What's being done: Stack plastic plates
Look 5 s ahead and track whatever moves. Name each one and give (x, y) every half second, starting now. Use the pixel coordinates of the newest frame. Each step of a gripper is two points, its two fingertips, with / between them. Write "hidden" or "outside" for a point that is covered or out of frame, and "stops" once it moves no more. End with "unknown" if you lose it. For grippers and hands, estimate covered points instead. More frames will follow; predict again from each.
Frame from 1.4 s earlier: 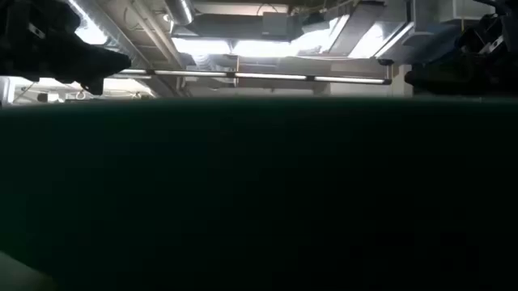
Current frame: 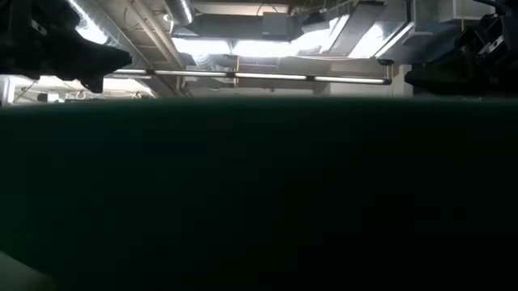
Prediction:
dark teal plate: (271, 192) (271, 192) (271, 192) (271, 192) (271, 192) (271, 192) (271, 192) (271, 192) (287, 164) (313, 116) (340, 69)
robot's left gripper: (131, 56)/(129, 54) (128, 24)/(126, 21) (142, 40)/(141, 38) (150, 46)/(149, 44) (146, 39)/(145, 37) stops
robot's right gripper: (407, 79)/(406, 81) (405, 67)/(405, 69) (396, 76)/(396, 78) (366, 74)/(366, 75) (329, 58)/(328, 60) (300, 73)/(299, 79) (350, 88)/(342, 115) (351, 142)/(352, 160) (353, 193)/(355, 204) (352, 196)/(352, 197) (324, 110)/(325, 110)

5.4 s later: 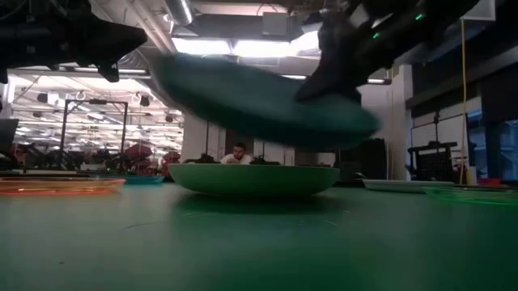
dark teal plate: (265, 103) (254, 137) (254, 151) (254, 161) (254, 169) stops
robot's left gripper: (146, 36)/(145, 34) (147, 37)/(145, 34) (147, 38)/(146, 35) (147, 38)/(146, 35) (147, 38)/(146, 35) (147, 40)/(146, 37) (149, 44)/(148, 42) (149, 45)/(148, 43) stops
robot's right gripper: (296, 99)/(296, 100) (286, 131)/(287, 132) (288, 143)/(288, 143) (290, 147)/(292, 149) (301, 137)/(306, 141) (374, 140)/(376, 141) (386, 151)/(389, 148) (324, 134)/(330, 136) (301, 163)/(310, 169) (293, 177)/(302, 181) (297, 179)/(301, 180)

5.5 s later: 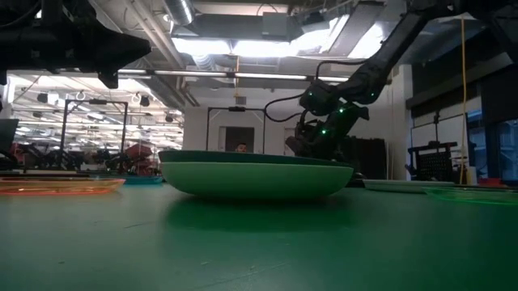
pink plate: hidden (289, 156) (276, 132) hidden hidden hidden hidden hidden hidden hidden hidden
pale grey plate: (408, 186) (408, 186) (408, 186) (408, 186) (408, 186) (408, 186) (408, 186) (408, 186) (408, 186) (388, 177) (356, 162)
robot's right gripper: (301, 179)/(301, 179) (301, 147)/(301, 147) (292, 123)/(292, 123) (270, 118)/(270, 119) (261, 155)/(262, 155) (265, 124)/(270, 130) (330, 131)/(334, 129) (366, 163)/(374, 161) (371, 184)/(380, 183) (377, 191)/(379, 191) (354, 170)/(354, 170)

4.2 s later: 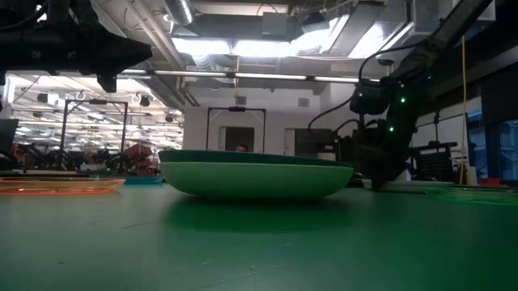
pale grey plate: (408, 186) (376, 171) (343, 156) (308, 134) (277, 117) (262, 128) (265, 137) hidden hidden hidden hidden
robot's right gripper: (375, 192)/(382, 190) (377, 190)/(378, 190) (336, 155)/(336, 155) (301, 119)/(301, 119) (288, 90)/(287, 90) (279, 118)/(279, 118) (279, 128)/(279, 129) (289, 100)/(282, 107) (357, 95)/(348, 101) (387, 136)/(385, 138) (394, 149)/(394, 150)

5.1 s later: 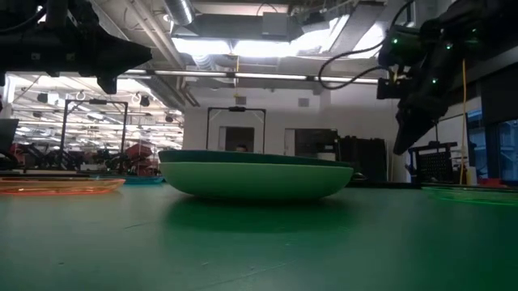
translucent green plate: (477, 195) (477, 195) (477, 195) (477, 195) (476, 194) (454, 189) (418, 182) (390, 172) (372, 150) (301, 93) (245, 76)
robot's right gripper: (396, 154)/(395, 154) (411, 174)/(407, 173) (440, 174)/(434, 174) (448, 198)/(439, 196) (441, 197)/(435, 196) (432, 194)/(432, 194) (393, 171)/(393, 171) (375, 153)/(375, 153) (365, 131)/(365, 131) (308, 86)/(308, 86) (265, 81)/(265, 81)

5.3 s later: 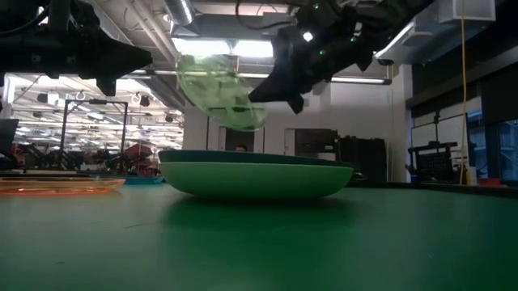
translucent green plate: (220, 91) (210, 115) (233, 146) (236, 157) hidden hidden hidden hidden hidden hidden hidden
translucent orange plate: (58, 187) (58, 187) (58, 187) (58, 187) (58, 187) (58, 187) (58, 187) (58, 187) (58, 187) (58, 178) (63, 177)
robot's left gripper: (152, 58)/(151, 56) (152, 58)/(151, 56) (152, 59)/(151, 56) (152, 58)/(151, 56) (154, 62)/(153, 59) (165, 66)/(164, 56) (149, 74)/(147, 64) (79, 136)/(70, 133) (43, 182)/(29, 189) (37, 194)/(27, 200) (45, 192)/(45, 192)
robot's right gripper: (251, 98)/(251, 98) (244, 119)/(244, 119) (269, 150)/(269, 150) (270, 144)/(273, 148) (277, 99)/(275, 106) (307, 30)/(291, 49) outside (336, 22)/(317, 43) (323, 23)/(308, 43) (317, 36)/(305, 54) (315, 40)/(304, 58)

